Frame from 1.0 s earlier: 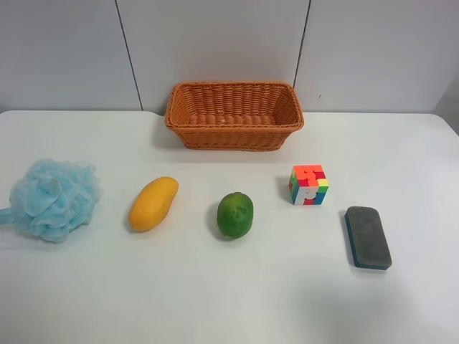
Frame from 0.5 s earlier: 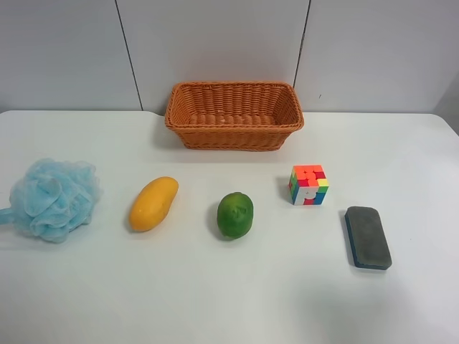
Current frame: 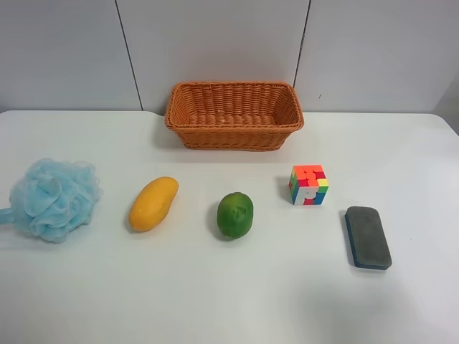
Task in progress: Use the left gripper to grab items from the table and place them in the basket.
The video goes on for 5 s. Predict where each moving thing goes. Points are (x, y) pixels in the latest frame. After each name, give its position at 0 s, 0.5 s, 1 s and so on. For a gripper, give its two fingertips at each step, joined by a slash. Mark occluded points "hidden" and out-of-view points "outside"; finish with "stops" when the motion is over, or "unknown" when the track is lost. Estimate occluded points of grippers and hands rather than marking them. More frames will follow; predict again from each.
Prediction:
yellow mango: (153, 204) (153, 204) (153, 204) (153, 204) (153, 204) (153, 204) (149, 206) (141, 100) (165, 96) (190, 92) (214, 88)
black robot gripper: outside outside outside (133, 179)/(183, 197) (131, 191)/(179, 208) (130, 202)/(174, 216) (136, 203)/(166, 215) (132, 102)/(162, 115) (159, 102)/(185, 111) (187, 102)/(208, 108) (214, 102)/(231, 105)

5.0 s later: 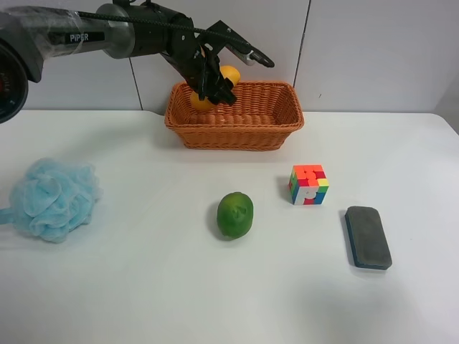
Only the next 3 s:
yellow mango: (214, 88) (221, 98) (227, 107) (230, 113) stops
black robot gripper: (214, 102)/(231, 105) (172, 73)/(205, 83) (130, 44)/(178, 62) (106, 27)/(164, 49) outside outside outside

